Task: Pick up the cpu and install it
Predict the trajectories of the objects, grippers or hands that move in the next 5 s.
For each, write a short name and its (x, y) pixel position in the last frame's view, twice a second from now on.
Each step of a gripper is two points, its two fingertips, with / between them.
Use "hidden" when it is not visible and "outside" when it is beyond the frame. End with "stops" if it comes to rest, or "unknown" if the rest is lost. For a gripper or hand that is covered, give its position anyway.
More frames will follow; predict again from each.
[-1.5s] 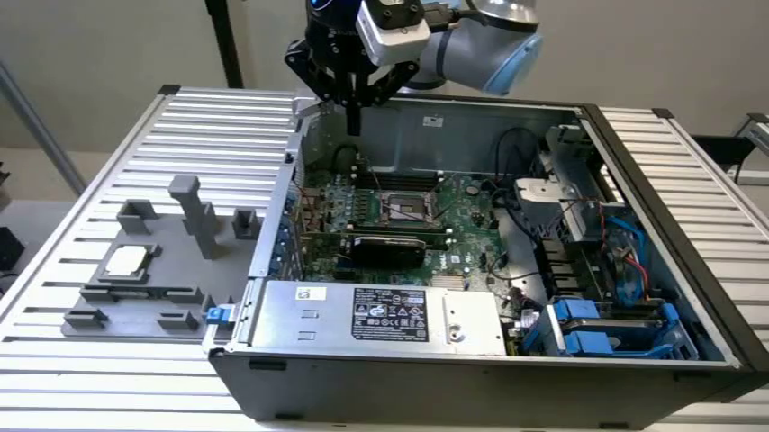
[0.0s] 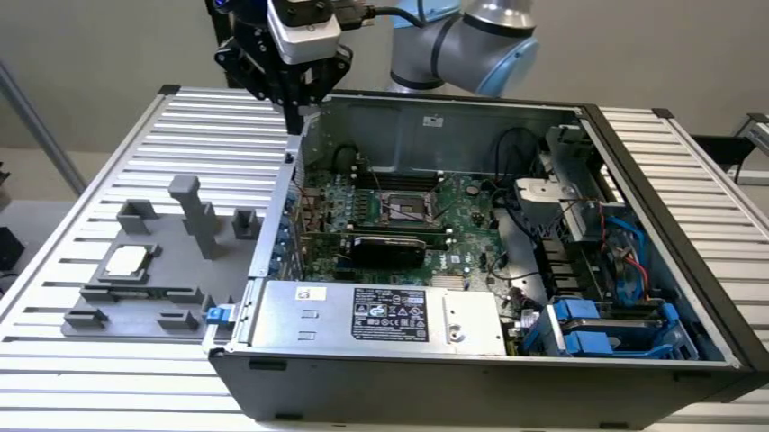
gripper: (299, 132)/(298, 132) (278, 132)/(277, 132) (257, 131)/(256, 131) (236, 131)/(235, 131) (214, 131)/(214, 131) (193, 132)/(192, 132) (171, 135)/(171, 135) (151, 139)/(150, 139) (131, 143)/(130, 143) (110, 147)/(110, 147) (91, 152)/(90, 152)

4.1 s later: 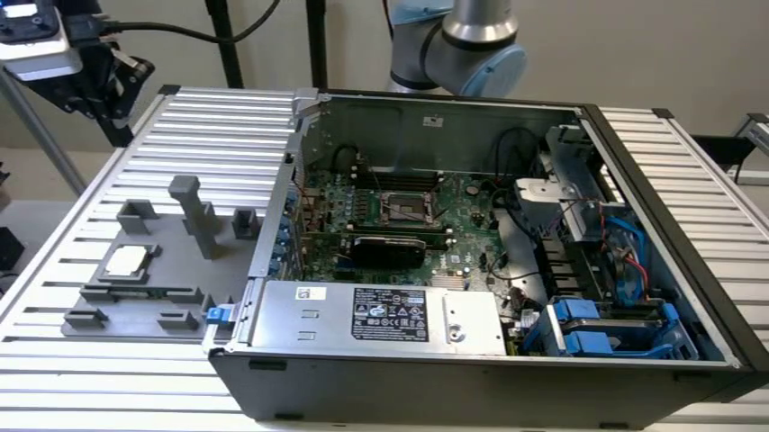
gripper: (127, 144)/(126, 144) (106, 148)/(106, 148) (84, 153)/(83, 153) (71, 156)/(70, 156) (71, 156)/(70, 156) (71, 156)/(70, 156) (73, 157)/(68, 156) (84, 157)/(57, 155) (91, 156)/(48, 153) (97, 158)/(43, 155) (101, 166)/(47, 162)

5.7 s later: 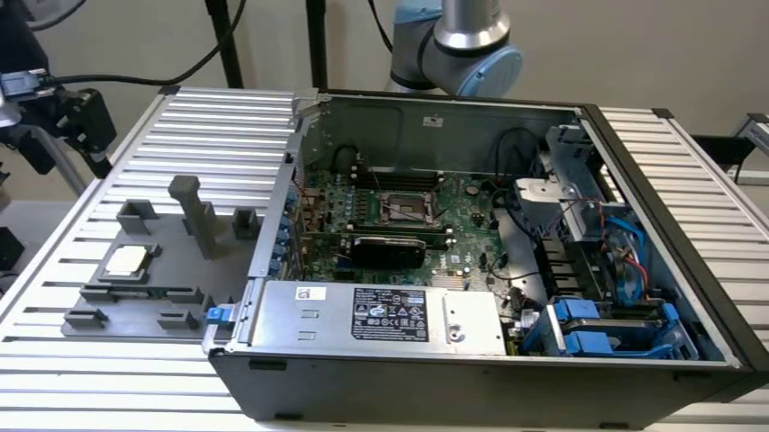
gripper: (105, 175)/(52, 172) (108, 182)/(56, 178) (111, 188)/(60, 185) (114, 195)/(63, 191) (116, 203)/(65, 199) (117, 212)/(66, 208) (118, 221)/(68, 217) (121, 228)/(71, 225) (130, 233)/(81, 230) (135, 238)/(86, 235) (138, 242)/(90, 240)

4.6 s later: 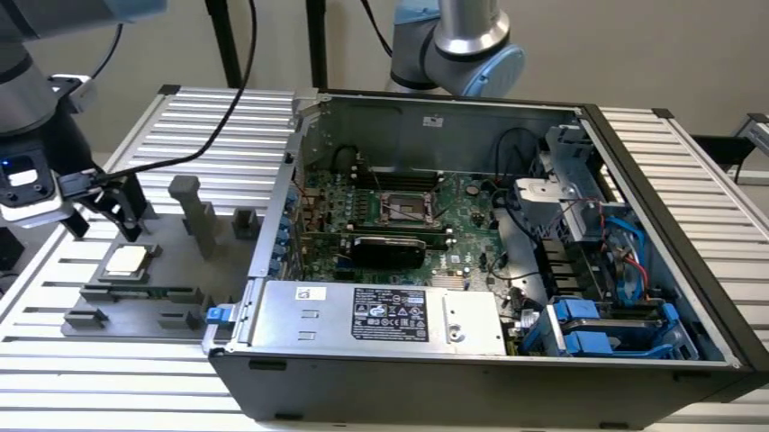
gripper: (135, 239)/(87, 236) (138, 243)/(90, 240) (141, 248)/(94, 245) (144, 251)/(98, 248) (145, 255)/(99, 252) (144, 258)/(99, 255) (147, 261)/(104, 257) stops

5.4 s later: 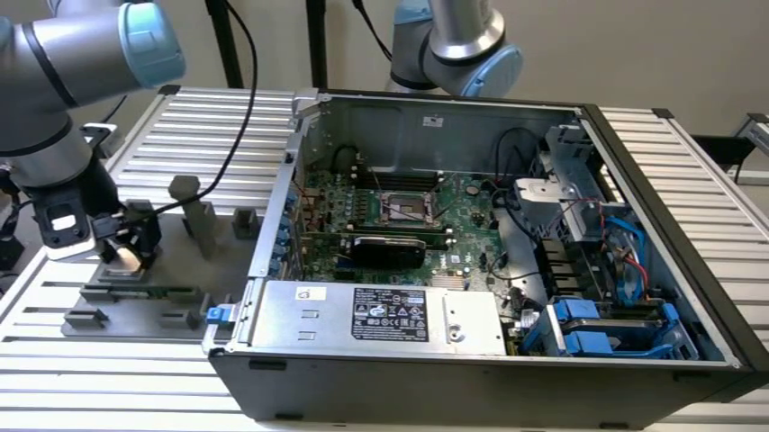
square silver CPU chip: (126, 260) (126, 260) (126, 260) (122, 255) (115, 245) (109, 234) (103, 223) (98, 211) (104, 197) (109, 182) (115, 168)
gripper: (150, 263)/(111, 260) (148, 263)/(115, 261) (148, 263)/(115, 261) (143, 257)/(110, 254) (136, 247)/(103, 244) (130, 236)/(95, 233) (125, 224)/(89, 221) (122, 212)/(85, 209) (119, 198)/(80, 196) (124, 184)/(84, 181) (136, 169)/(94, 166)

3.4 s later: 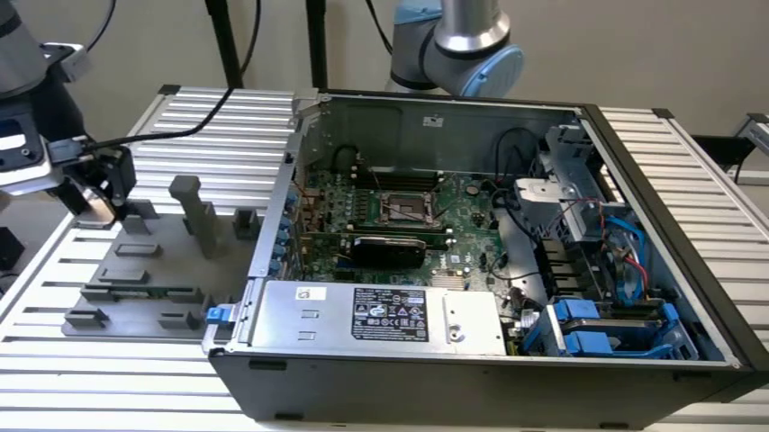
square silver CPU chip: (97, 214) (103, 199) (108, 185) (114, 171) (119, 157) (131, 143) (149, 133) (171, 127) (194, 127) (217, 127) (240, 127)
gripper: (123, 214)/(86, 212) (120, 201)/(81, 199) (122, 187)/(82, 184) (134, 172)/(92, 169) (148, 157)/(105, 154) (164, 145)/(120, 142) (184, 135)/(138, 132) (205, 130)/(159, 127) (228, 130)/(182, 127) (250, 131)/(205, 128) (273, 131)/(229, 128)

